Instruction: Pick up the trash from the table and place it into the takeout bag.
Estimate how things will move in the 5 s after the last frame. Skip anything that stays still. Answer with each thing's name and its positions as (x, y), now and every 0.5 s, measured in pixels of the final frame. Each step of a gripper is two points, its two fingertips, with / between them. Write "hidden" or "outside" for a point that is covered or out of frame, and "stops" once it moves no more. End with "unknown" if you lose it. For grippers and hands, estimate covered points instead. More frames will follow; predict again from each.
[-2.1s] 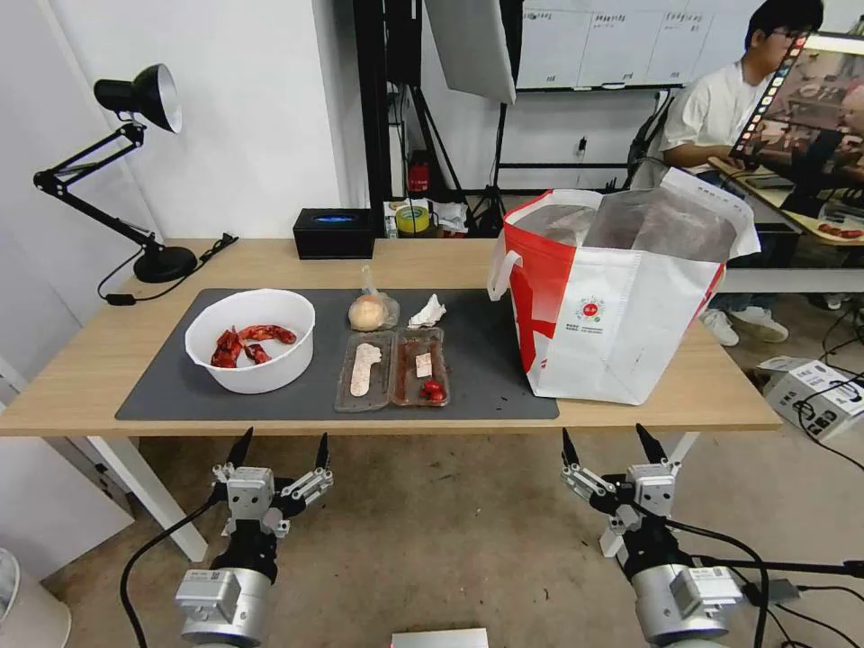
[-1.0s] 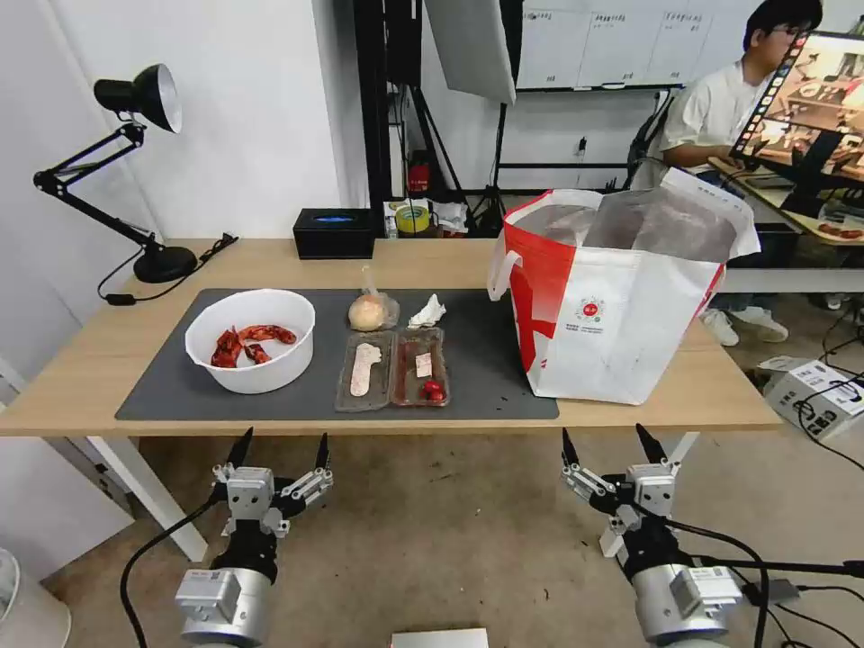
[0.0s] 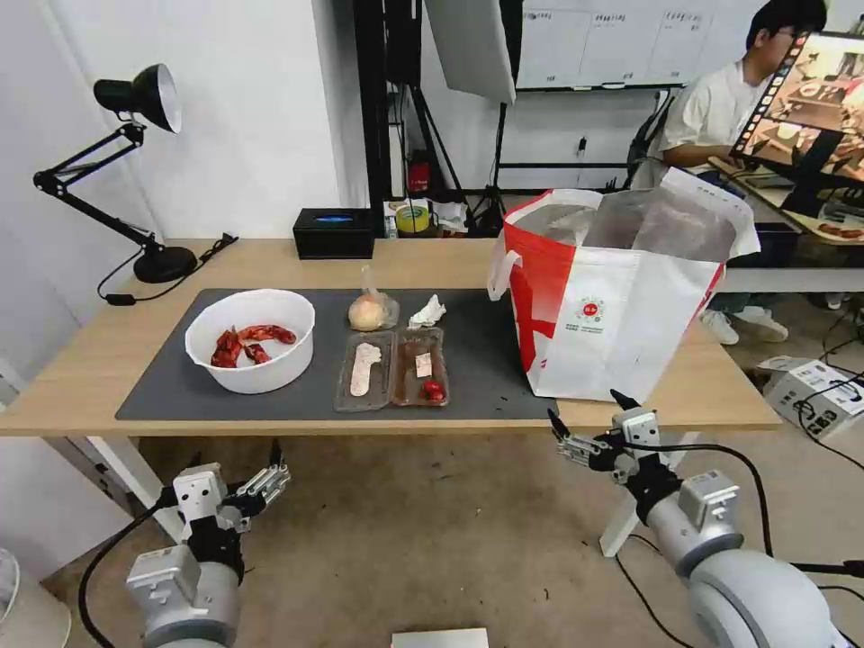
robot's left gripper: (200, 457)/(276, 440) (213, 451)/(285, 430) (266, 440)/(310, 400) (329, 424)/(354, 376) (372, 413)/(400, 372) (378, 409)/(412, 374) (383, 411)/(418, 376) (383, 414)/(416, 378) (378, 413)/(409, 374) (368, 404)/(396, 362) (361, 372)/(384, 330)
robot's right gripper: (614, 395)/(551, 413) (610, 401)/(547, 418) (602, 405)/(540, 422) (604, 406)/(542, 423) (606, 413)/(544, 430) (604, 416)/(543, 432) (603, 417)/(542, 432) (596, 421)/(537, 436) (593, 423)/(535, 437) (590, 427)/(532, 441) (589, 429)/(530, 444)

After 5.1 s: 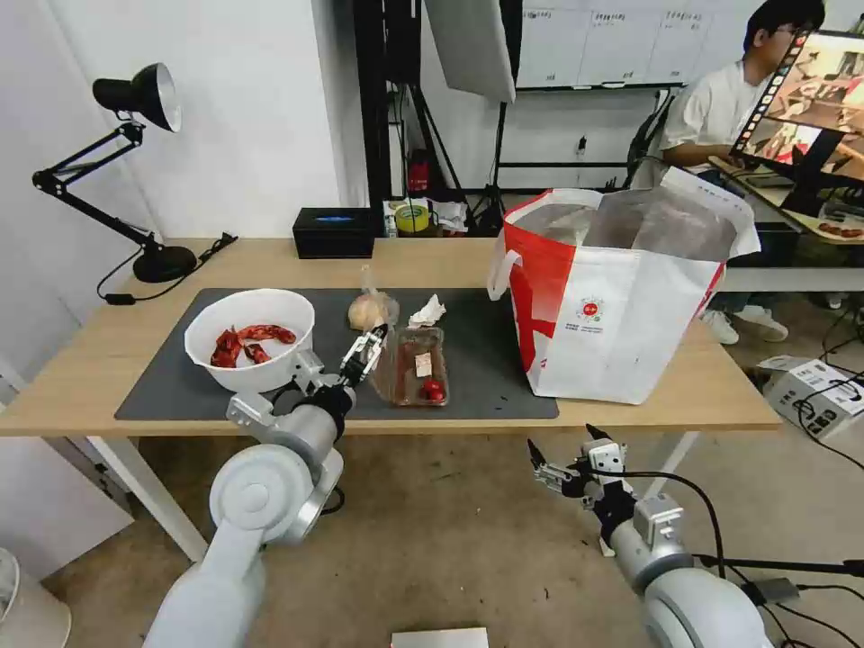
robot's left gripper: (364, 367)/(388, 324) (394, 359)/(417, 316) (420, 349)/(451, 311) (401, 331)/(444, 355) (422, 360)/(435, 375) (421, 375)/(421, 375) (419, 379)/(420, 380) (418, 382)/(418, 383) (416, 383)/(416, 383) (412, 384)/(413, 384) (408, 385)/(408, 385)
robot's right gripper: (590, 429)/(531, 443) (597, 427)/(537, 441) (607, 431)/(546, 444) (590, 397)/(533, 404) (553, 358)/(510, 355) (529, 357)/(491, 351) (510, 354)/(474, 345) (494, 349)/(457, 336) (469, 365)/(429, 351) (451, 360)/(410, 345) (431, 365)/(389, 351)

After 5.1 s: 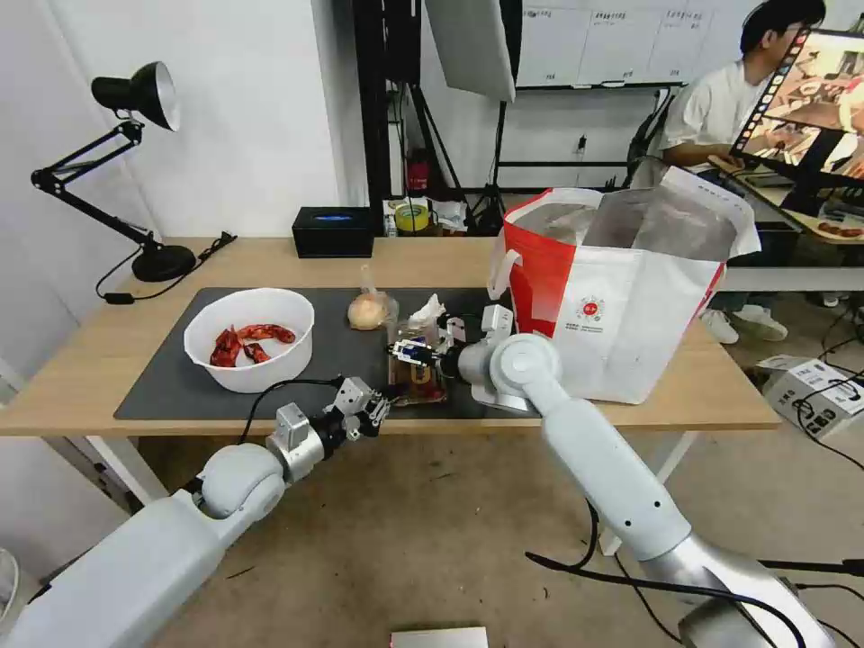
clear plastic clamshell box: (417, 363) (411, 363) (406, 366) (432, 322) (479, 244) (527, 166) (602, 171) (612, 192) hidden hidden hidden
robot's left gripper: (408, 385)/(408, 385) (406, 383)/(406, 383) (392, 382)/(392, 382) (356, 372)/(357, 372) (313, 390)/(321, 395) (294, 406)/(333, 426) (291, 403)/(343, 432) (292, 404)/(344, 433) (292, 399)/(344, 429) (281, 391)/(334, 419) (251, 395)/(308, 419)
robot's right gripper: (429, 366)/(387, 352) (425, 370)/(391, 358) (410, 371)/(401, 368) (403, 356)/(403, 356) (415, 293)/(415, 293) (532, 164)/(532, 164) (623, 161)/(623, 161) (615, 193)/(613, 192) (625, 208)/(600, 190) (608, 180)/(554, 164) (549, 286)/(490, 310)

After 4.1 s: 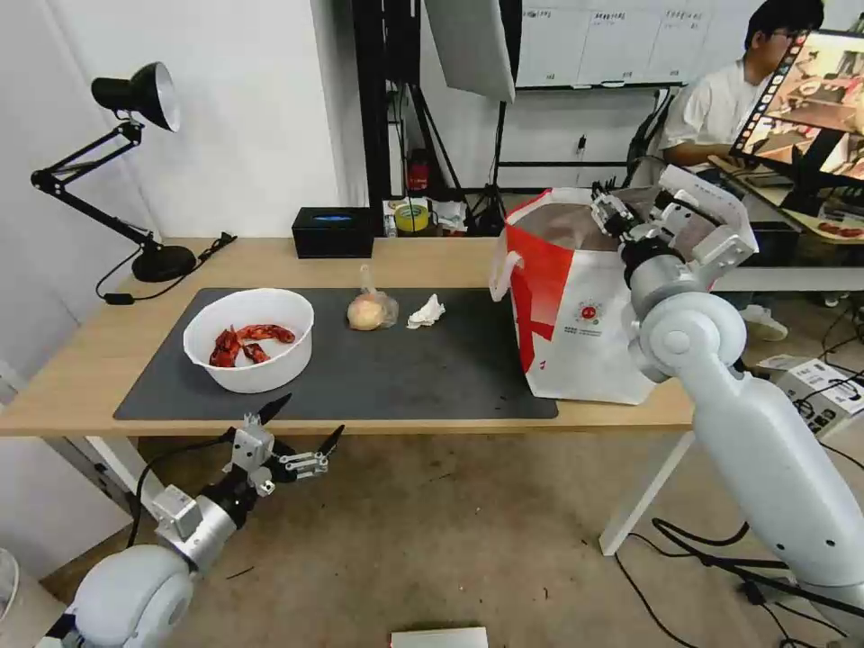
robot's left gripper: (291, 398)/(343, 427) (278, 391)/(332, 419) (246, 396)/(304, 420) (221, 421)/(280, 442) (216, 431)/(277, 449) stops
robot's right gripper: (627, 208)/(597, 187) (590, 192)/(534, 184) (551, 301)/(493, 326) (564, 380)/(507, 401) (559, 421)/(502, 439) (557, 424)/(500, 442) (547, 399)/(490, 420) (518, 376)/(463, 402) (471, 345)/(420, 369) (453, 313)/(403, 324) (458, 306)/(411, 313)

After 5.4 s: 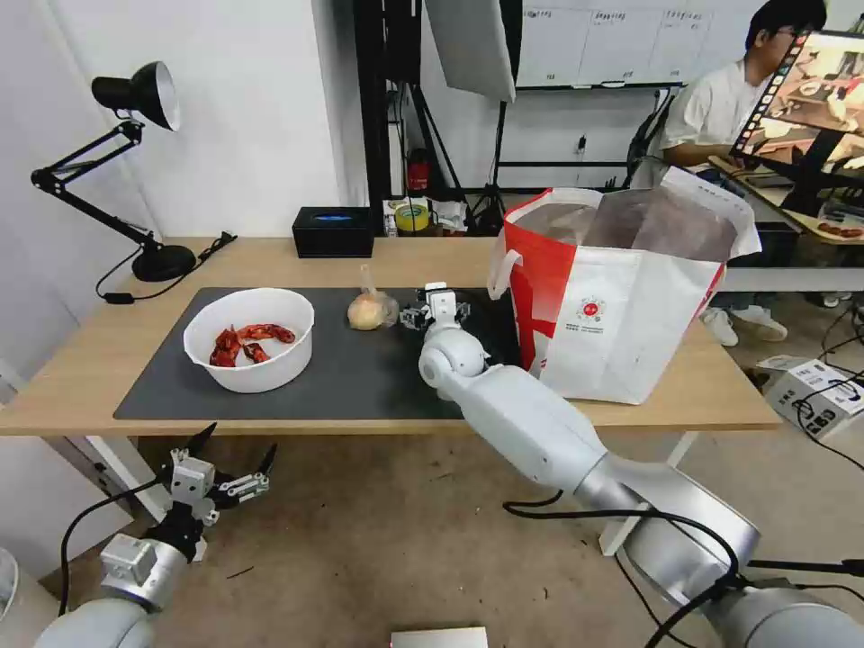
crumpled white tissue: (428, 313) hidden hidden hidden hidden (424, 293) (463, 251) (559, 187) (585, 177) hidden hidden
robot's left gripper: (215, 426)/(276, 445) (216, 423)/(277, 442) (216, 424)/(277, 443) (220, 426)/(281, 445) (223, 428)/(284, 446) (221, 428)/(283, 447) (222, 433)/(284, 451) (235, 433)/(296, 452) (233, 433)/(295, 452) (228, 431)/(291, 449) (225, 428)/(289, 447)
robot's right gripper: (456, 301)/(410, 306) (445, 305)/(401, 311) (445, 309)/(400, 316) (440, 311)/(402, 318) (428, 319)/(414, 321) (424, 300)/(424, 300) (443, 243)/(443, 243) (565, 179)/(564, 179) (590, 180)/(578, 180) (605, 187)/(560, 185) (587, 191)/(524, 191)

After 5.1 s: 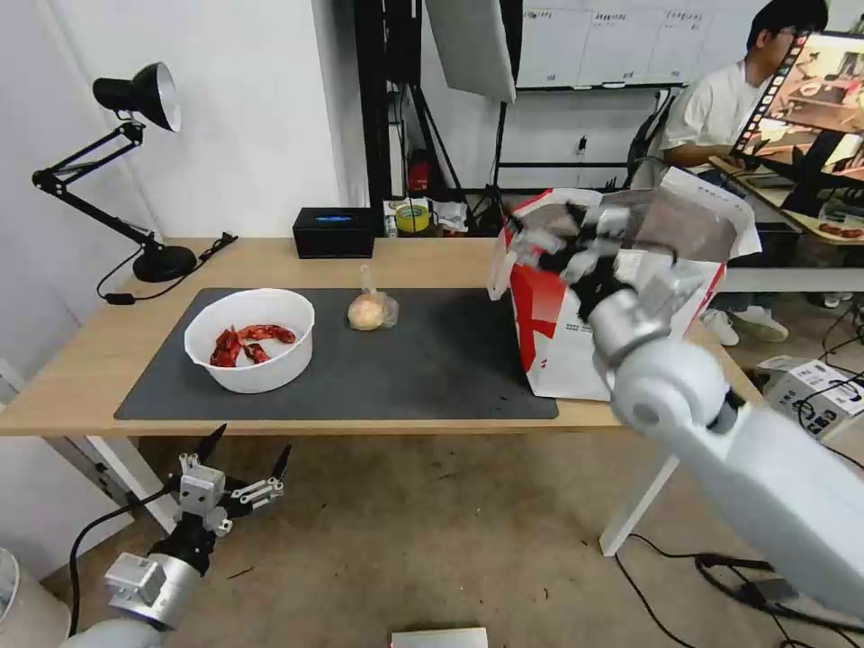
robot's right gripper: (563, 210)/(502, 215) (522, 328)/(469, 354) (530, 392)/(478, 416) (529, 414)/(476, 436) (527, 417)/(473, 439) (519, 405)/(465, 427) (470, 321)/(419, 340) (429, 291)/(382, 304) (396, 290)/(351, 301) (390, 301)/(348, 315) (390, 307)/(350, 321)

